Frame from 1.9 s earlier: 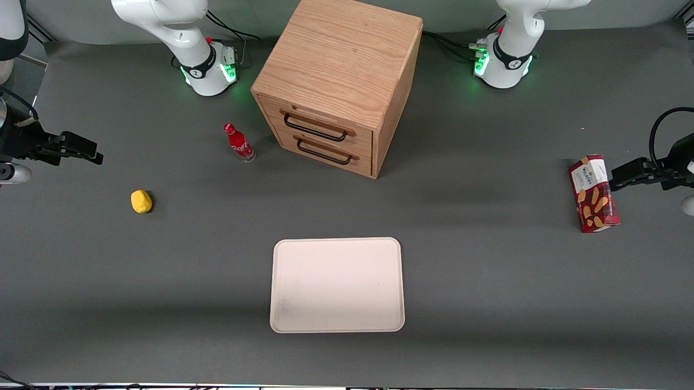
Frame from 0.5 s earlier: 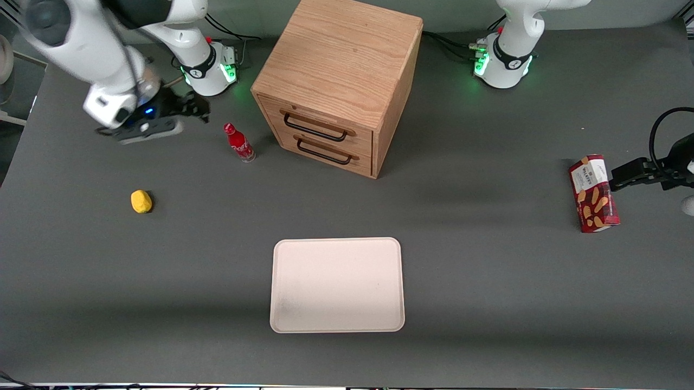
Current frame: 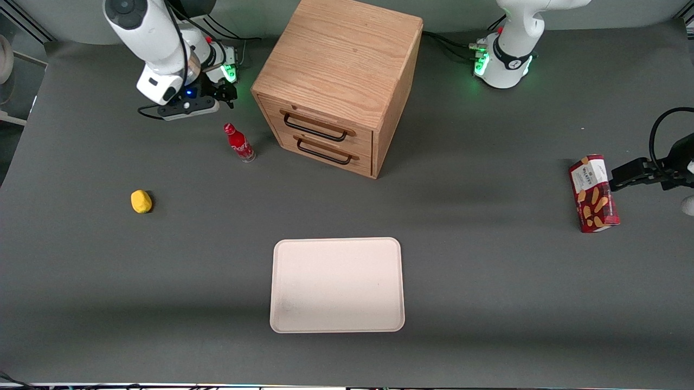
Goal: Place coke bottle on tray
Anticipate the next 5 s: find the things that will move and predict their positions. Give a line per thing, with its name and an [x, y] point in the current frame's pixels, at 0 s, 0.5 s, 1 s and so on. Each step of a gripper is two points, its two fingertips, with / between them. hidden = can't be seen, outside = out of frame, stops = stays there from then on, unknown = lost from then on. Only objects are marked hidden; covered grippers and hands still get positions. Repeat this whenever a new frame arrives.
red coke bottle: [240, 143] [240, 143] [240, 143] [240, 143] [240, 143] [240, 143] [240, 143] [240, 143] [237, 147] [221, 166] [205, 205]
gripper: [199, 112]/[231, 106] [202, 115]/[233, 111] [205, 123]/[234, 120] [214, 129]/[244, 127] [217, 130]/[243, 128] [219, 130]/[242, 129] [225, 131]/[238, 130] [227, 131]/[236, 131] [226, 131]/[236, 131] [202, 146]/[213, 145] [180, 191]/[193, 190]

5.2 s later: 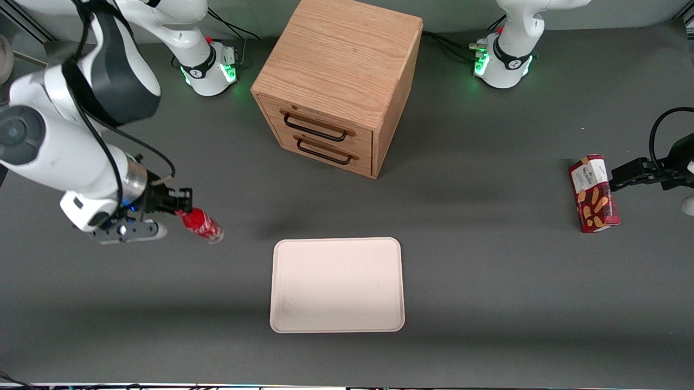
red coke bottle: [201, 224] [230, 252] [260, 281] [277, 294] [281, 294] [280, 292] [279, 288] [279, 284] stops
gripper: [178, 211]/[191, 210] [208, 244]/[221, 241] [241, 272]/[253, 269] [261, 284]/[273, 280] [264, 283]/[275, 280] [262, 285]/[273, 281] [261, 285]/[272, 282] [258, 286]/[276, 281] [246, 288]/[279, 279] [214, 282]/[251, 274] [158, 243]/[195, 241]

